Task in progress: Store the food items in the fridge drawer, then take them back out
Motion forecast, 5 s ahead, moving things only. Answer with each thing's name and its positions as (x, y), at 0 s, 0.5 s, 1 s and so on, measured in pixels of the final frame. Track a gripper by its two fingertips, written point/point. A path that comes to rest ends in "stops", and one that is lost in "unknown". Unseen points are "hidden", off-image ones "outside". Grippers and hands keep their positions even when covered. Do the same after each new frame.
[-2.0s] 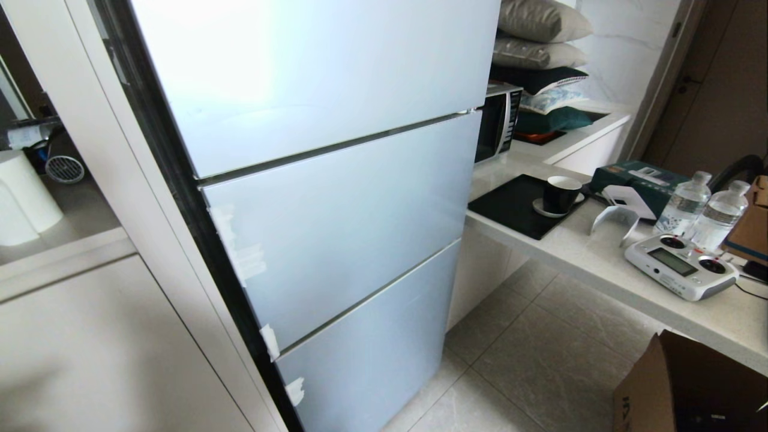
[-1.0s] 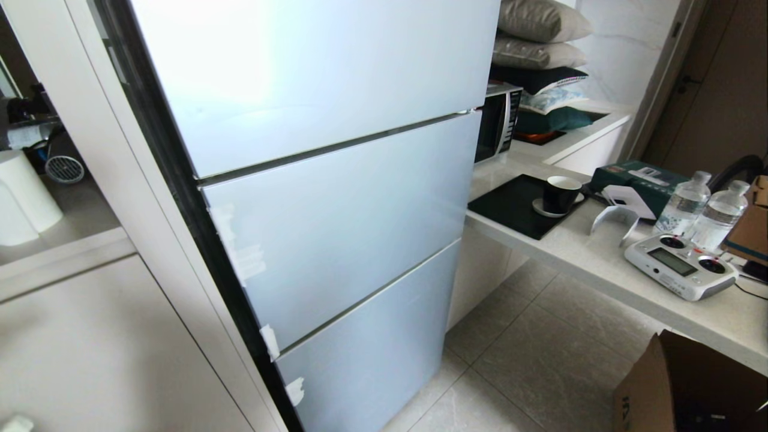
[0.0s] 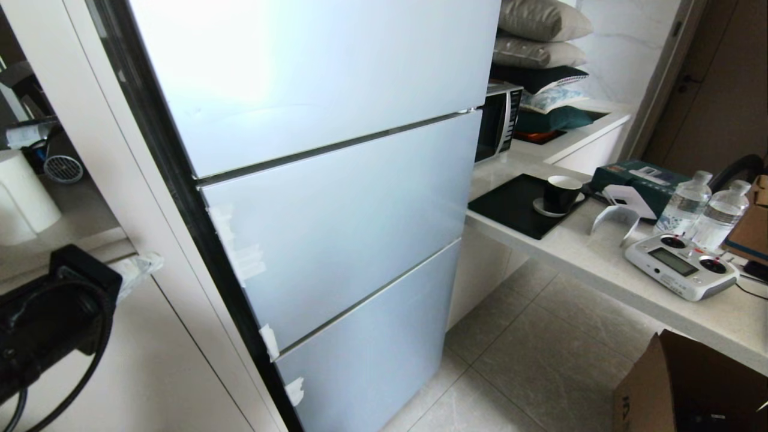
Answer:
robot's left gripper: (150, 248)/(151, 246) (172, 219)/(173, 217) (199, 206)/(200, 204) (194, 206)/(195, 204) (192, 205)/(192, 203) (191, 201)/(192, 199) (200, 205)/(201, 203) (214, 207)/(215, 205) (224, 210)/(225, 208) (228, 218)/(228, 216) (232, 228)/(233, 226)

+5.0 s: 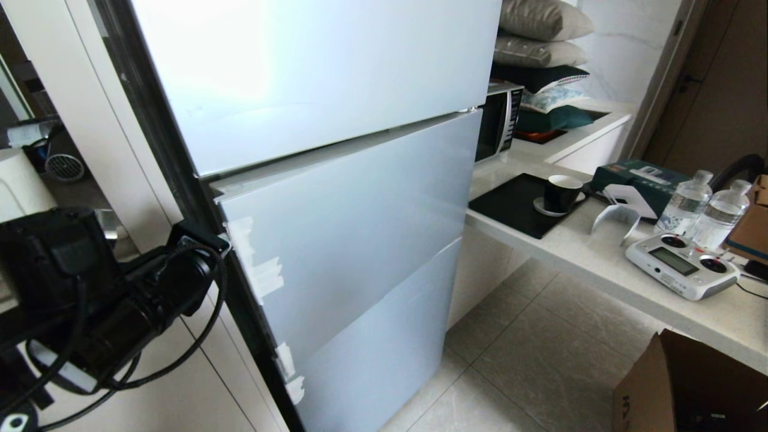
silver middle fridge door: (361, 229) (368, 236) (380, 246) (457, 261) (548, 264) (586, 247) (595, 232) (597, 228) (598, 227) (598, 227) (616, 230)
clear plastic fridge drawer: hidden hidden (343, 228) (343, 228) (343, 228) (343, 228) (343, 228) (343, 228) (343, 228) (343, 228) (363, 224)
red apple: hidden hidden hidden (365, 193) (365, 193) (365, 193) (365, 193) (365, 193) (365, 193) (365, 193) (383, 192)
orange fruit: hidden hidden hidden (275, 228) (275, 228) (275, 228) (275, 228) (275, 228) (275, 228) (275, 228) (293, 223)
robot's left gripper: (232, 228)/(233, 226) (258, 246)/(259, 244) (291, 267)/(293, 266) (320, 315)/(322, 314) (262, 319)/(264, 319) (108, 302)/(110, 303) (60, 413)/(63, 413) outside outside stops

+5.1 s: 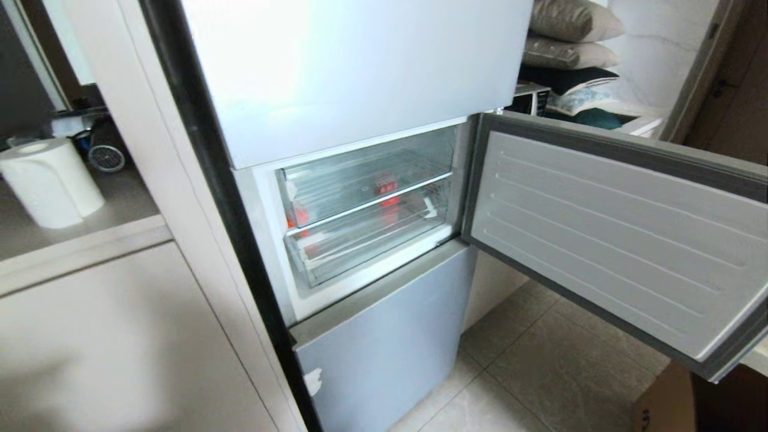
silver middle fridge door: (619, 230) (702, 251) (749, 294) (767, 315) stops
clear plastic fridge drawer: (366, 223) (468, 225) (576, 246) (623, 254) stops
red apple: (386, 192) (483, 200) (589, 219) (636, 227) stops
orange fruit: (296, 222) (393, 214) hidden hidden hidden hidden hidden hidden hidden hidden hidden
robot's right gripper: outside outside outside outside outside (619, 314)/(647, 313) (553, 288)/(590, 287) (536, 280)/(578, 277) (527, 267)/(572, 265) (519, 256)/(567, 255) (517, 257)/(564, 256)

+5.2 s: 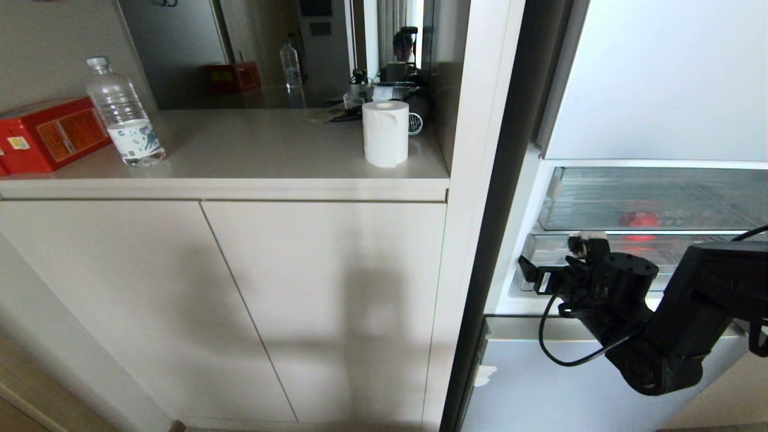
clear plastic fridge drawer: (626, 254) (626, 254) (626, 254) (626, 254) (627, 255) (630, 258) (637, 266) (645, 274) (653, 284) stops
red apple: (640, 227) (640, 227) (640, 227) (640, 227) (640, 227) (644, 230) (654, 239) (664, 248) (677, 258) stops
robot's right gripper: (515, 255)/(562, 254) (512, 254)/(558, 253) (509, 255)/(554, 255) (507, 256)/(537, 255) (513, 251)/(525, 251) (521, 255)/(522, 255) (528, 272)/(529, 272) (551, 303)/(553, 303) (559, 320)/(577, 320) (566, 315)/(610, 313) (621, 263)/(661, 263)

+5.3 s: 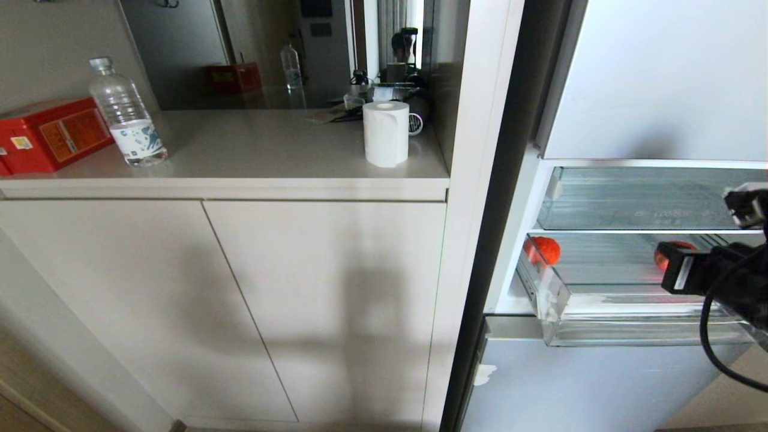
clear plastic fridge drawer: (653, 284) (653, 284) (653, 284) (662, 297) (669, 307) (673, 314) (678, 322) stops
red apple: (677, 258) (677, 258) (677, 258) (690, 271) (703, 282) (712, 289) (721, 296) stops
orange fruit: (542, 252) (542, 252) (542, 252) (551, 265) (558, 275) (563, 282) (566, 288) stops
robot's right gripper: (659, 242)/(662, 242) (667, 229)/(668, 229) (637, 243)/(639, 243) (643, 282)/(644, 282) (692, 302)/(693, 302) (708, 321)/(709, 322) (711, 330)/(712, 330) (688, 295)/(690, 295) (683, 277)/(699, 280) (686, 269)/(732, 277) (697, 267)/(755, 279)

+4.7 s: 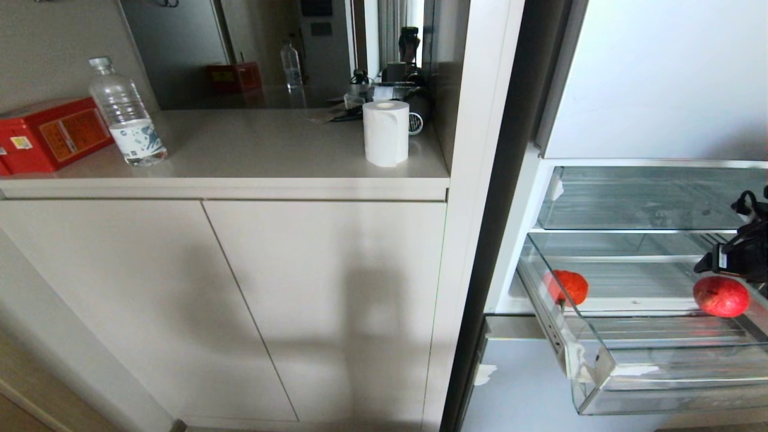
red apple: (721, 296) (721, 296) (721, 296) (720, 296) (719, 296) (719, 295) (725, 288) (733, 277) (751, 281) hidden hidden
robot's right gripper: (692, 266)/(745, 277) (697, 274)/(759, 286) (689, 285)/(752, 299) (683, 291)/(746, 306) (684, 294)/(736, 306) (688, 296)/(730, 306) (694, 285)/(737, 295) (699, 273)/(745, 282) (722, 281)/outside outside outside

